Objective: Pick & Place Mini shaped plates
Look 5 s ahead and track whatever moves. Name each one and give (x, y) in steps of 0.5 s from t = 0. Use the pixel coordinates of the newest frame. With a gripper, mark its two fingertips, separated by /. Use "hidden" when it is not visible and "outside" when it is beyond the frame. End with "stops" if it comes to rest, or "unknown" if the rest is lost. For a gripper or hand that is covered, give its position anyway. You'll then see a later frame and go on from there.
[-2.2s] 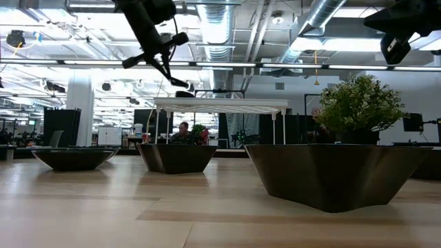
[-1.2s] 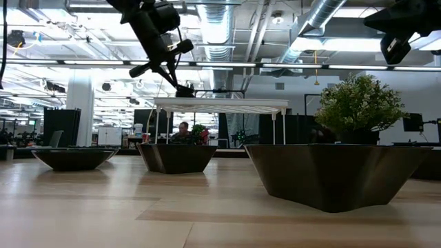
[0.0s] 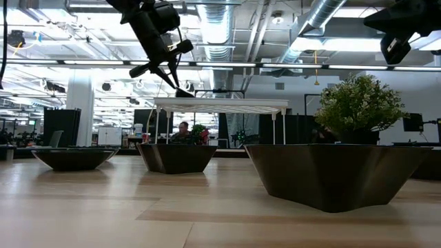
robot's left gripper: (175, 99)/(178, 97) (170, 93)/(172, 92) (175, 69)/(176, 69) (193, 60)/(193, 59) (191, 80)/(192, 80) (174, 110)/(176, 108) (174, 109)/(185, 101) (175, 142)/(187, 135) (175, 154)/(188, 147) (172, 161)/(185, 155) (164, 171)/(177, 166)

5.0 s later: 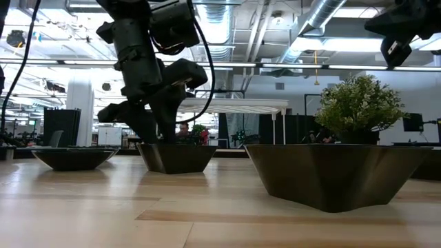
black star-shaped plate: (177, 158) (175, 154) (180, 151) (192, 134) (225, 73) (237, 55) (234, 48) (230, 54) (228, 69) (225, 84) (224, 91)
robot's left gripper: (164, 171)/(177, 166) (162, 175)/(172, 171) (167, 175)/(172, 173) (180, 150)/(180, 150) (212, 95)/(212, 95) (224, 75)/(224, 75) (225, 58)/(225, 58) (212, 60)/(212, 60) (214, 76)/(214, 76) (214, 96)/(214, 96) (210, 99)/(210, 99)

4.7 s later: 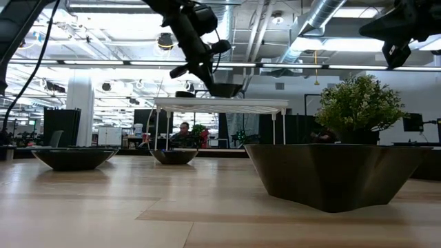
robot's left gripper: (213, 97)/(213, 97) (209, 101)/(209, 101) (207, 107)/(208, 106) (205, 105)/(210, 103) (207, 65)/(212, 62) (223, 44)/(228, 40) (240, 61)/(246, 57) (240, 83)/(246, 79) (217, 66)/(222, 60) (215, 63)/(220, 57) (214, 69)/(218, 64)
robot's right gripper: (360, 32)/(360, 32) (360, 32)/(360, 32) (360, 32)/(360, 32) (360, 32)/(360, 32) (360, 33)/(360, 33) (361, 32)/(361, 32) (371, 22)/(371, 22) (364, 48)/(364, 48) (359, 65)/(359, 65) (347, 73)/(347, 73) (341, 97)/(339, 101)

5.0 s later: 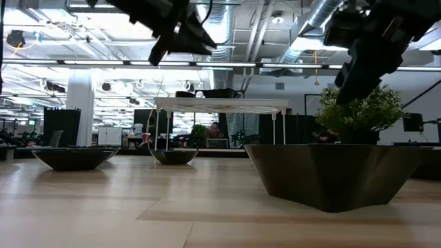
robot's left gripper: (214, 69)/(218, 64) (207, 89)/(210, 84) (206, 98)/(209, 93) (194, 81)/(197, 76) (189, 82)/(191, 77) (186, 84)/(188, 80) (173, 69)/(176, 65) (169, 80)/(171, 75) (167, 76)/(169, 71) (167, 76)/(169, 71) (162, 58)/(164, 53)
robot's right gripper: (341, 97)/(339, 101) (330, 115)/(327, 120) (316, 121)/(314, 126) (315, 121)/(313, 125) (313, 118)/(311, 123) (313, 118)/(312, 123) (313, 133)/(312, 137) (306, 144)/(306, 148) (303, 148)/(302, 151) (305, 148)/(305, 152) (307, 159)/(306, 162)

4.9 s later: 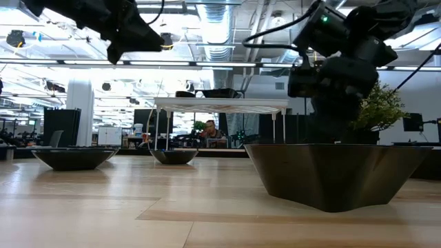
black star-shaped plate: hidden hidden hidden hidden hidden (266, 118) (245, 90) (228, 65) (217, 47) (215, 45) (219, 54)
robot's left gripper: (164, 63)/(166, 59) (158, 55)/(159, 50) (157, 56)/(158, 51) (157, 56)/(158, 51) (157, 57)/(158, 51) (156, 61)/(156, 55) (140, 55)/(140, 49) (136, 62)/(135, 56) stops
robot's right gripper: (308, 154)/(307, 157) (299, 160)/(299, 163) (303, 161)/(303, 164) (298, 157)/(298, 157) (290, 139)/(290, 140) (271, 114)/(271, 114) (256, 93)/(256, 93) (238, 68)/(238, 68) (226, 52)/(226, 52) (224, 41)/(224, 41) (237, 52)/(237, 52)

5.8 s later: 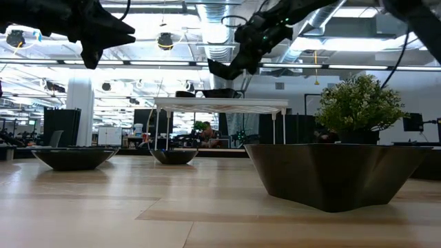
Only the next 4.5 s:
black star-shaped plate: (225, 70) (223, 80) (225, 82) (224, 83) (223, 86) (223, 89) (223, 92) stops
robot's right gripper: (227, 69)/(227, 69) (225, 78)/(225, 78) (229, 81)/(229, 81) (227, 82)/(227, 82) (226, 81)/(226, 81) (227, 81)/(227, 81) (227, 81)/(227, 83) (228, 78)/(228, 80) (239, 67)/(238, 71) (249, 49)/(247, 53)

